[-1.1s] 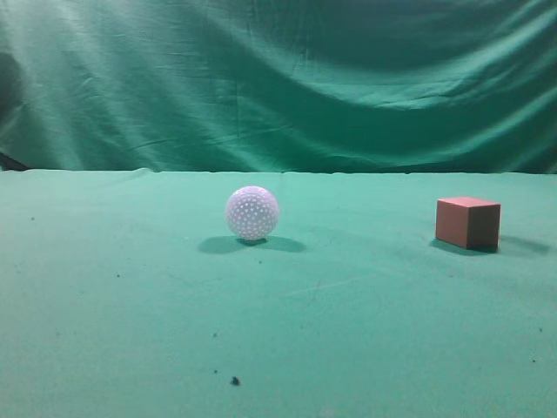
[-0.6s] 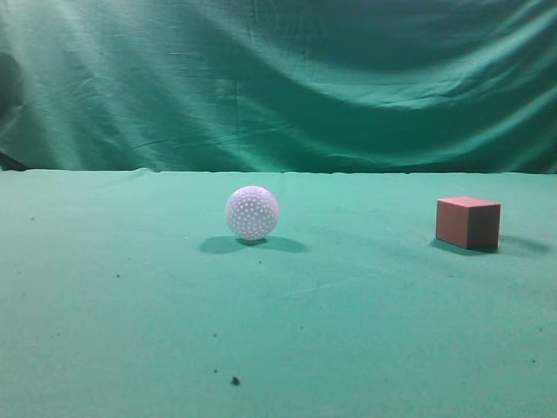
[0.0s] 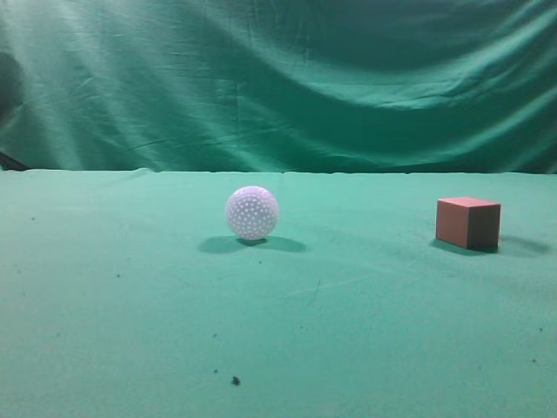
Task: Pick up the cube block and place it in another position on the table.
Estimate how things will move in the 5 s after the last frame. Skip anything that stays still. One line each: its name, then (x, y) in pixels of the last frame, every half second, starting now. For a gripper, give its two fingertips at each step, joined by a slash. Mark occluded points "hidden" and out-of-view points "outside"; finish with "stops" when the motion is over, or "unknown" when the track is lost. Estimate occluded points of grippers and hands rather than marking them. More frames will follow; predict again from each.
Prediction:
red cube block: (468, 223) (468, 223) (468, 223) (468, 223) (468, 223) (455, 209) (452, 168) (478, 142) (471, 187) stops
black robot gripper: outside outside outside outside outside (436, 193)/(510, 184) (439, 172)/(480, 169) (464, 145)/(507, 142) (454, 188)/(513, 182) outside outside

